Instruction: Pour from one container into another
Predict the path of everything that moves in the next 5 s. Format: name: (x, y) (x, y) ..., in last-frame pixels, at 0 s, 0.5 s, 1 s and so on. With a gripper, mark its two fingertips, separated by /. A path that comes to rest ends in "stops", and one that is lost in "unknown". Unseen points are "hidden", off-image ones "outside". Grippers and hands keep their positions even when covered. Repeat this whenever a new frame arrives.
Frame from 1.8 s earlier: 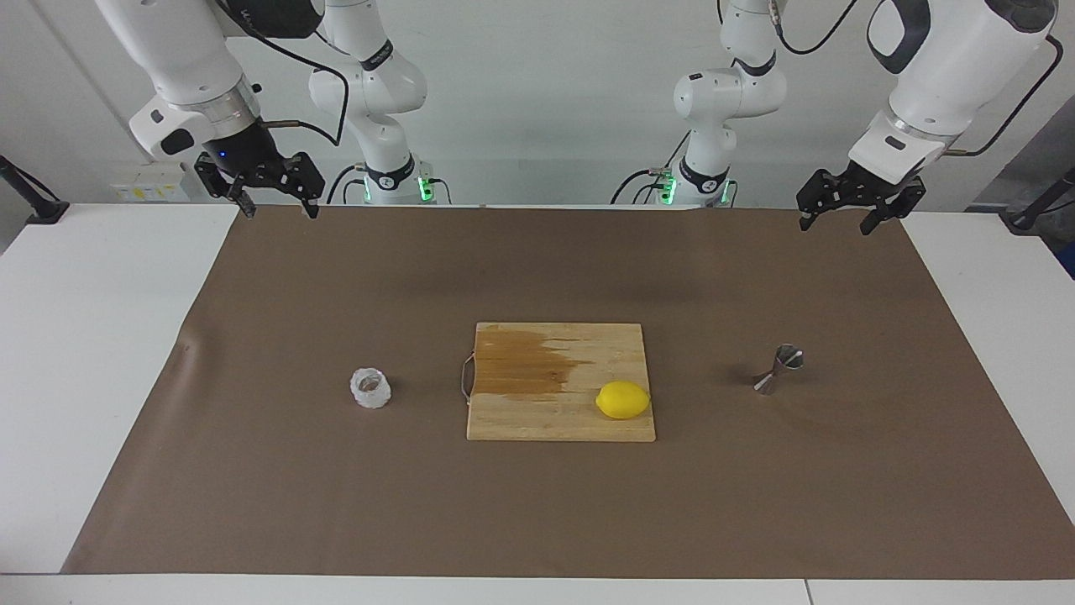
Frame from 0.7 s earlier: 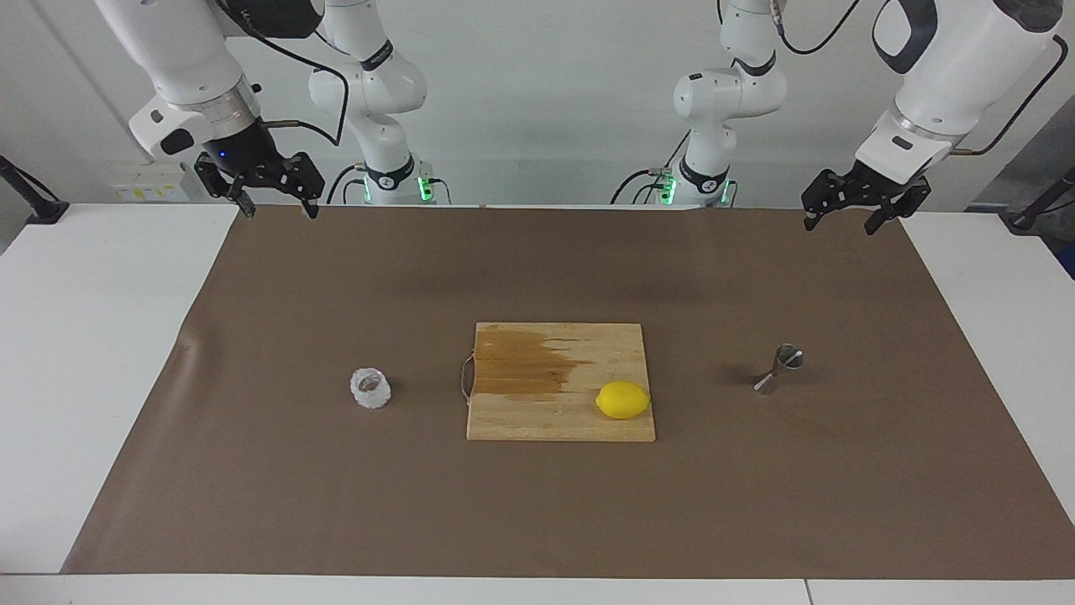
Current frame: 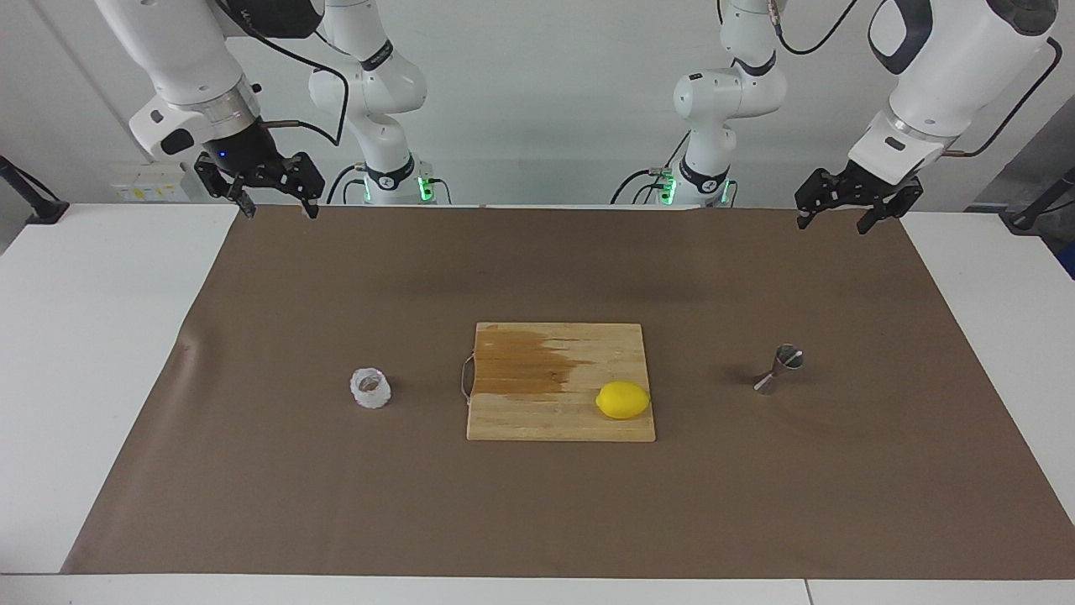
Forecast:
robot's left gripper: (804, 224)/(860, 228) (781, 241)/(820, 242) (787, 273)/(807, 260) (788, 295)/(798, 266) (794, 331)/(797, 295) (817, 355)/(809, 314) (814, 376)/(804, 333) (804, 379)/(796, 336) (797, 378)/(789, 335) stops

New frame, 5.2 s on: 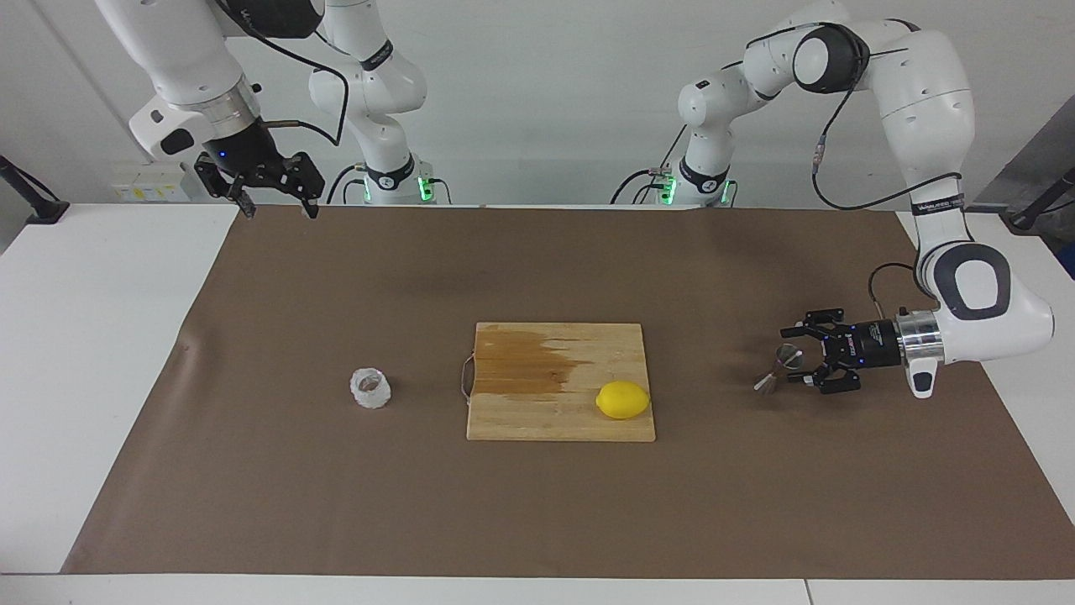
metal jigger: (779, 368) (779, 368) (778, 366) (773, 364) (745, 351) (673, 336) (604, 335) (558, 347) (538, 356) (530, 357) (529, 358)
robot's left gripper: (791, 378)/(784, 337) (787, 374)/(781, 341) (783, 369)/(779, 346) (780, 367)/(777, 344) (753, 351)/(753, 329) (674, 330)/(680, 310) (596, 336)/(599, 311) (549, 350)/(548, 323) (537, 363)/(532, 338) (526, 363)/(519, 339) (529, 368)/(521, 339)

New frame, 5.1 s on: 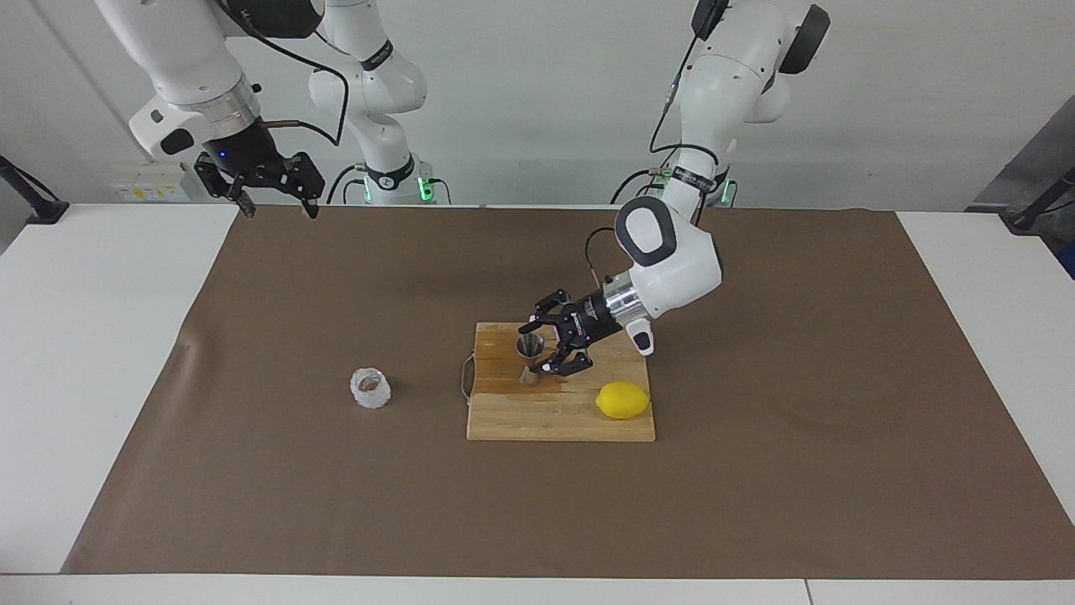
robot's left gripper: (532, 370)/(521, 335) (530, 365)/(519, 319) (575, 339)/(573, 293) (621, 319)/(634, 283) (641, 299)/(677, 288) (698, 285)/(748, 293) (726, 248)/(783, 255) (774, 238)/(831, 242) (794, 241)/(853, 244) (807, 255)/(867, 257) (810, 257)/(869, 259)
robot's right gripper: (254, 212)/(312, 213) (257, 208)/(316, 207) (237, 229)/(293, 203) (222, 273)/(266, 236) (261, 350)/(288, 307) (311, 382)/(331, 338) (332, 404)/(348, 360) (345, 410)/(360, 366) (360, 416)/(375, 373) (369, 414)/(383, 372) (372, 412)/(382, 384)

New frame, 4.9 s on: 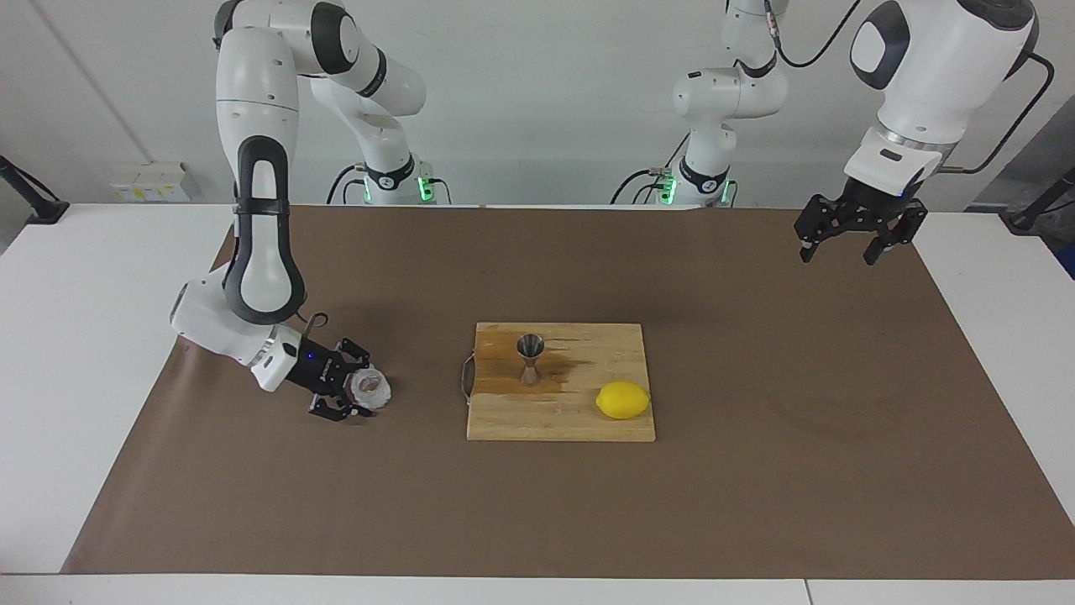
small clear glass cup: (370, 388) (381, 388) (415, 369) (458, 346) (491, 344) (503, 343) stops
robot's right gripper: (371, 413)/(382, 382) (384, 409)/(391, 386) (419, 387)/(427, 362) (454, 369)/(463, 344) (486, 367)/(494, 344) (488, 365)/(494, 344) stops

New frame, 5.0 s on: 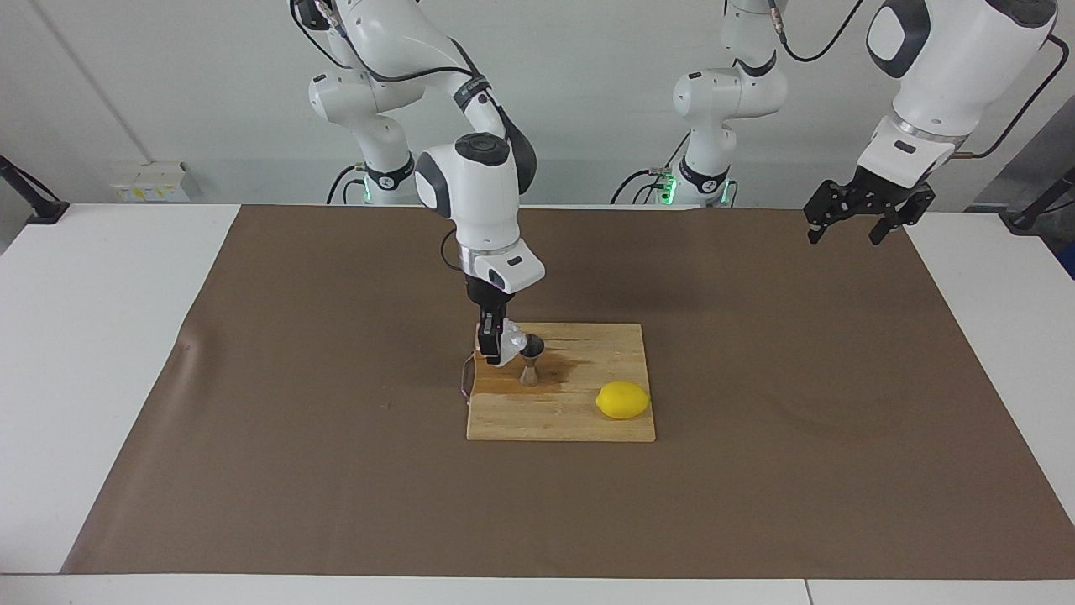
small clear glass cup: (511, 341) (517, 336) (513, 339) (512, 338) (508, 339) (465, 348) (412, 359) (370, 365) (359, 366) stops
robot's right gripper: (494, 362)/(498, 343) (502, 358)/(505, 339) (498, 359)/(501, 340) (496, 359)/(502, 339) (494, 359)/(501, 339) (481, 365)/(490, 344) (415, 386)/(427, 363) (358, 387)/(370, 364) (361, 387)/(370, 366) (353, 396)/(368, 362) (344, 373)/(366, 332)

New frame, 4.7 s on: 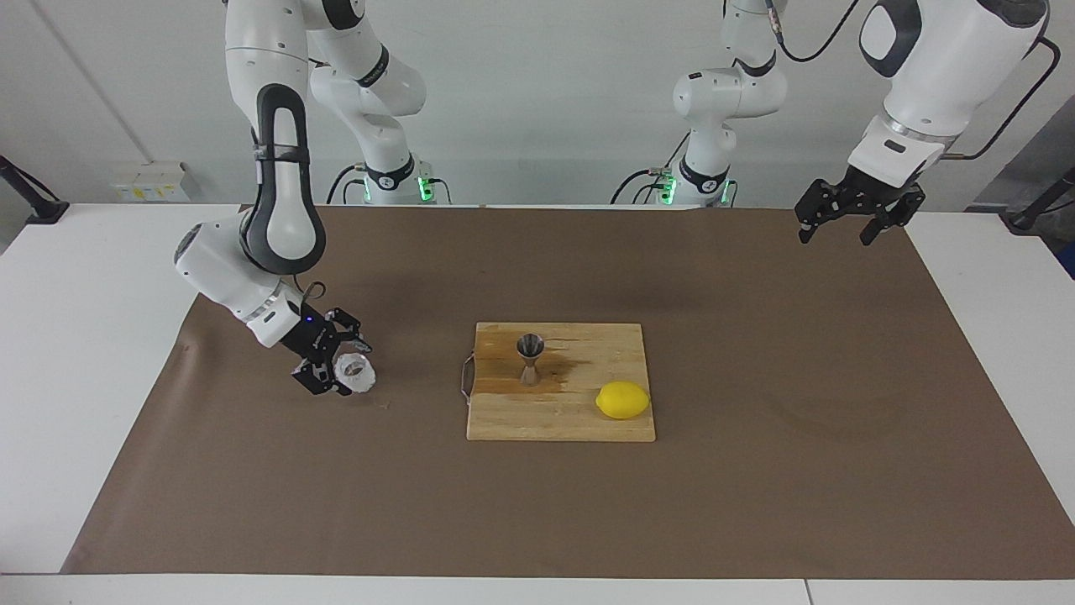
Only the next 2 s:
robot's right gripper: (350, 392)/(368, 353) (333, 364)/(360, 324) (305, 347)/(344, 315) (284, 281)/(335, 270) (243, 222)/(301, 222)

